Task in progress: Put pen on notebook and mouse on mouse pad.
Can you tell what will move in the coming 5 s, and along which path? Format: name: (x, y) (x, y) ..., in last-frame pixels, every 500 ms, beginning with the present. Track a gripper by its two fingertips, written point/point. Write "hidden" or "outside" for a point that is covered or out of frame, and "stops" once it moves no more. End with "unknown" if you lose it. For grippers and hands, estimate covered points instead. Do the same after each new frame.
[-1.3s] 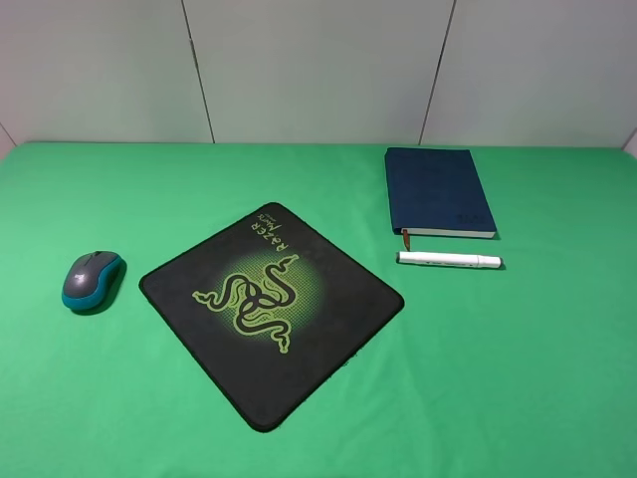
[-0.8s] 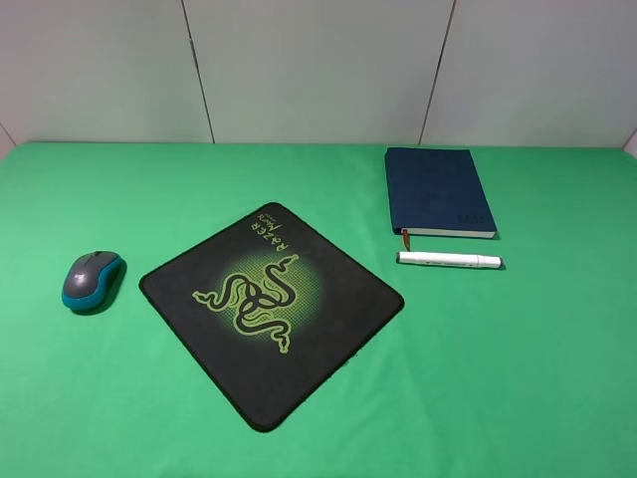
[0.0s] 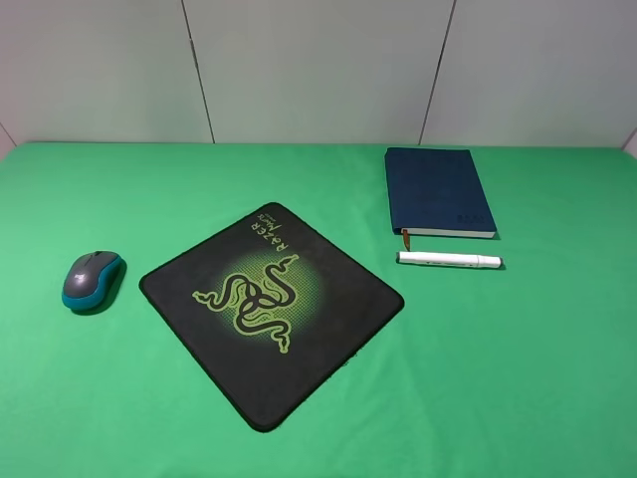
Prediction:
grey and teal computer mouse: (93, 281) (93, 281) (93, 281) (93, 281) (93, 281) (93, 281) (92, 281) (91, 281) (90, 281) (84, 276) (78, 250)
left gripper: outside outside outside (0, 224)/(35, 217) (0, 253)/(81, 247) (13, 278)/(105, 273) (27, 282)/(109, 278) (41, 286)/(112, 282) (54, 288)/(114, 286) (59, 282)/(107, 281) (53, 257)/(104, 256)

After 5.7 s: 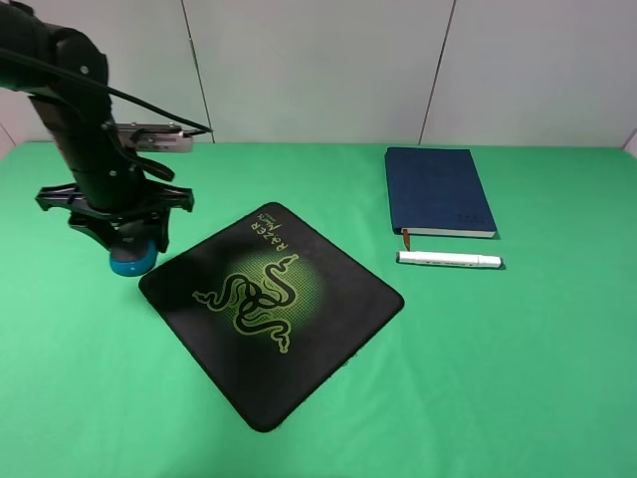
grey and teal computer mouse: (135, 246) (210, 263) (251, 285) (257, 289) (261, 294) stops
left gripper: (112, 252)/(162, 252) (188, 268)/(236, 268) (228, 286)/(276, 292) (232, 289)/(282, 295) (221, 284)/(292, 297) (217, 275)/(296, 291) (196, 239)/(283, 259) (124, 190)/(226, 213) (0, 204)/(121, 213) outside outside

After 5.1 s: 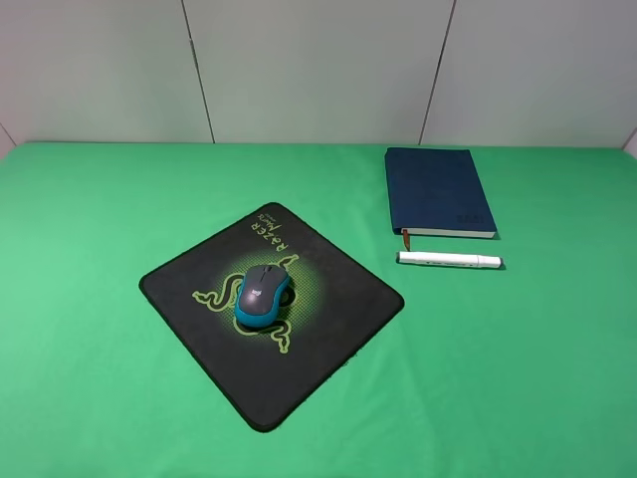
right gripper: outside outside outside outside outside outside outside outside (456, 264)/(468, 223) (453, 284)/(463, 240) (461, 294)/(467, 248)

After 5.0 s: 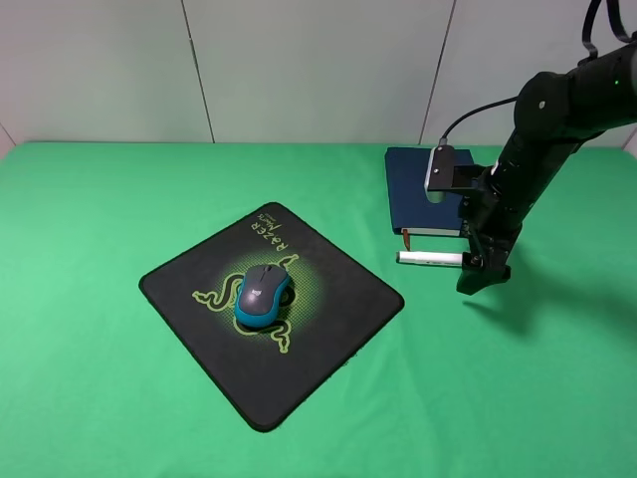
white marker pen: (449, 260) (449, 260) (449, 260) (449, 260) (451, 258) (459, 251) (463, 218) (454, 189) (445, 160) (438, 181) (436, 187)
right gripper: (462, 293)/(468, 247) (459, 296)/(462, 252) (457, 292)/(461, 255) (454, 275)/(459, 256) (454, 268)/(458, 256) (460, 262)/(466, 248) (462, 228)/(469, 218) (451, 197)/(460, 189) (441, 166)/(452, 161) (433, 187)/(445, 182) (424, 195)/(451, 188)

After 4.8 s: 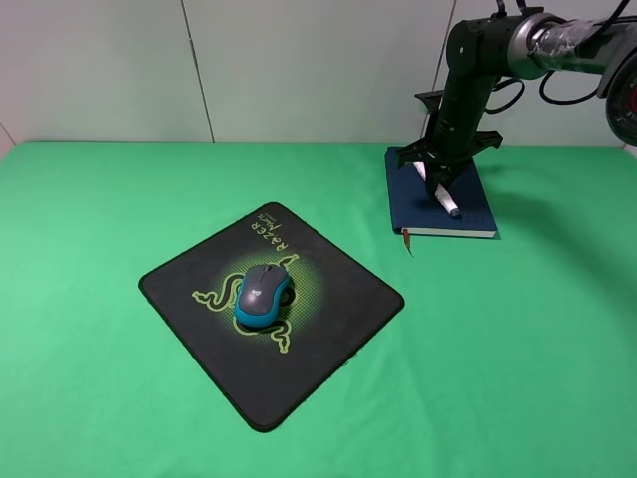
right gripper: (431, 193)/(443, 188) (409, 199)/(466, 187) (411, 195)/(468, 183) (445, 174)/(514, 162) (480, 152)/(560, 141) (519, 138)/(606, 128) (558, 139)/(635, 131) (586, 175)/(635, 168) outside outside outside

